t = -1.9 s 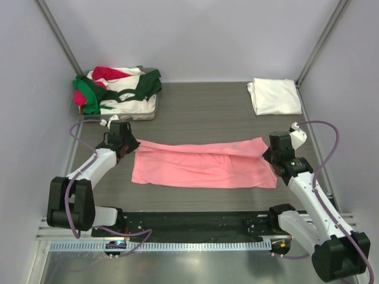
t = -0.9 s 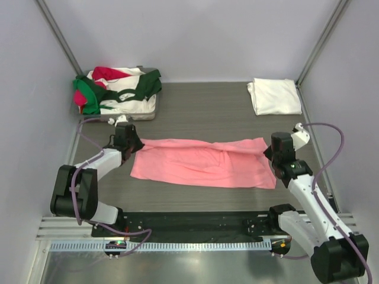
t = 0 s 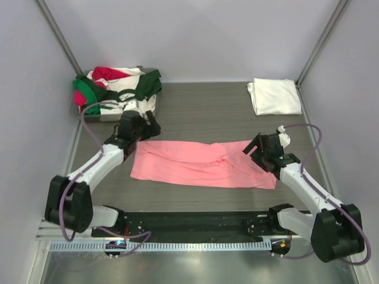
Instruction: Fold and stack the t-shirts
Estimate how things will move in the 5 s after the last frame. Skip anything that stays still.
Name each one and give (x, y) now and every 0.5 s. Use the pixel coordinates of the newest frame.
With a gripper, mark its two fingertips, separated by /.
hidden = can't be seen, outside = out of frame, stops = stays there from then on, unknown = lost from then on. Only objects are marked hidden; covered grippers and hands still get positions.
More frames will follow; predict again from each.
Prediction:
pink t-shirt: (203, 164) (203, 164) (203, 164) (204, 159) (209, 151) (212, 149) stops
robot's left gripper: (144, 131)/(158, 126) (150, 151)/(161, 149) (134, 157)/(146, 151) (148, 158)/(160, 154) (172, 175)/(183, 171) (215, 201)/(226, 196) (210, 184)/(226, 182) (177, 184)/(191, 183) (180, 196)/(191, 194) (186, 199)/(195, 197) (192, 201)/(197, 200)
robot's right gripper: (246, 150)/(258, 161) (242, 153)/(255, 163) (241, 155)/(254, 165) (235, 151)/(248, 161) (220, 114)/(233, 121) (203, 94)/(215, 101) (201, 93)/(213, 101) (232, 107)/(250, 117) (236, 185)/(249, 193) (231, 199)/(237, 202) (232, 203)/(233, 203)

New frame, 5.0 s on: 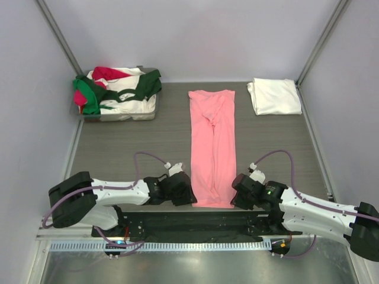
pink t-shirt: (213, 149) (213, 149) (211, 146) (211, 130) stops
robot's left gripper: (192, 201)/(197, 200) (194, 201)/(194, 201) (191, 191)/(191, 191) (185, 153)/(185, 153) (189, 135)/(189, 135) (192, 129)/(192, 129) (183, 114)/(191, 112) (184, 148)/(192, 146) (185, 158)/(192, 156) (184, 160)/(191, 158) (183, 161)/(191, 159)
robot's right gripper: (232, 203)/(233, 203) (233, 203)/(233, 204) (231, 188)/(231, 188) (235, 152)/(235, 152) (234, 138)/(234, 138) (233, 134)/(233, 134) (226, 107)/(239, 113) (216, 147)/(228, 150) (225, 157)/(238, 162) (228, 160)/(236, 164) (229, 162)/(233, 164)

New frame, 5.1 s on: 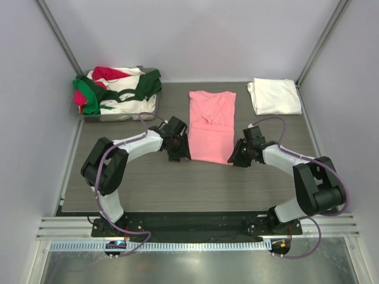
pink t-shirt: (211, 128) (211, 128) (211, 128) (211, 134) (208, 148) (207, 161) (206, 158) (204, 155) (204, 151) stops
robot's left gripper: (182, 160)/(191, 158) (185, 157)/(190, 156) (188, 157)/(191, 156) (192, 159)/(192, 159) (193, 182)/(193, 182) (187, 180)/(187, 180) (179, 157)/(179, 157) (176, 141)/(176, 141) (182, 132)/(182, 132) (173, 111)/(182, 106) (178, 140)/(187, 135)
robot's right gripper: (229, 161)/(233, 164) (228, 161)/(233, 164) (229, 162)/(233, 164) (231, 164)/(231, 164) (241, 174)/(241, 174) (246, 173)/(246, 173) (237, 150)/(237, 150) (229, 134)/(229, 134) (233, 130)/(233, 130) (225, 111)/(240, 117) (219, 148)/(222, 149)

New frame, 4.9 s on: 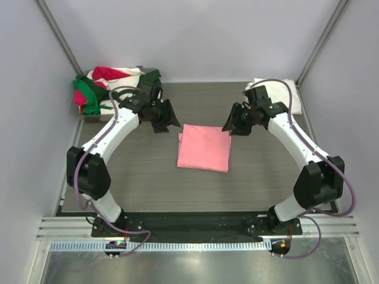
pink t-shirt: (204, 148) (204, 148) (204, 148) (204, 148) (204, 148) (203, 151) (200, 161) (200, 161) (200, 161) (205, 157) (236, 127)
robot's left gripper: (170, 131)/(180, 126) (189, 164)/(196, 161) (178, 176)/(187, 173) (173, 170)/(185, 166) (179, 164)/(186, 162) (180, 166)/(180, 166) (165, 184)/(176, 179) (136, 170)/(153, 166) (125, 175)/(143, 171) (122, 168)/(142, 166) (115, 163)/(134, 160)
robot's right gripper: (223, 130)/(231, 134) (218, 170)/(219, 171) (219, 175)/(227, 178) (222, 173)/(234, 176) (222, 169)/(228, 172) (224, 172)/(224, 172) (217, 178)/(233, 183) (225, 151)/(237, 156) (217, 148)/(223, 151) (222, 148)/(223, 148) (248, 115)/(248, 115)

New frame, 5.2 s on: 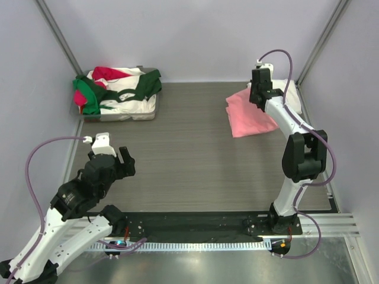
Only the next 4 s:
pink t-shirt: (251, 112) (261, 99) (263, 89) (265, 88) (269, 91) (270, 94) stops
robot's right gripper: (258, 97)/(258, 97) (269, 82)/(269, 82) (268, 69)/(268, 69) (276, 70)/(277, 70) (277, 71)/(277, 71) (280, 73)/(299, 75) (284, 47)/(305, 55) (196, 143)/(214, 140) (190, 180)/(206, 176)

